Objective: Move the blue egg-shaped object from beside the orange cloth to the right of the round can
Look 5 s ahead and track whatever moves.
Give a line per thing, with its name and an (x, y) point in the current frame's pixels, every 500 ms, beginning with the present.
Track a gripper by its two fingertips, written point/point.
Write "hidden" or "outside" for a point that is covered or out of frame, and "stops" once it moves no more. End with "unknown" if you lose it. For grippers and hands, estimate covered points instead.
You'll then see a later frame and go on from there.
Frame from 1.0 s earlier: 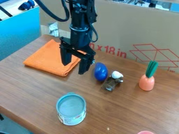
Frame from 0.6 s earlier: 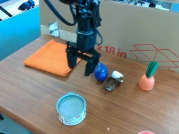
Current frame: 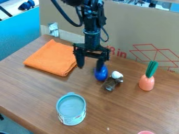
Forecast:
blue toy eggplant: (101, 72) (103, 70) (101, 68) (100, 67) (107, 76) (115, 87) (124, 98) (121, 103) (119, 107) stops
black robot gripper: (81, 68)/(98, 71) (89, 73)/(108, 72) (91, 72)/(109, 71) (92, 73)/(108, 72) (99, 81)/(114, 84) (107, 90)/(122, 99) (116, 99)/(130, 113) (113, 101)/(128, 116) (111, 103)/(126, 119) (104, 97)/(119, 112) (93, 85)/(109, 99)

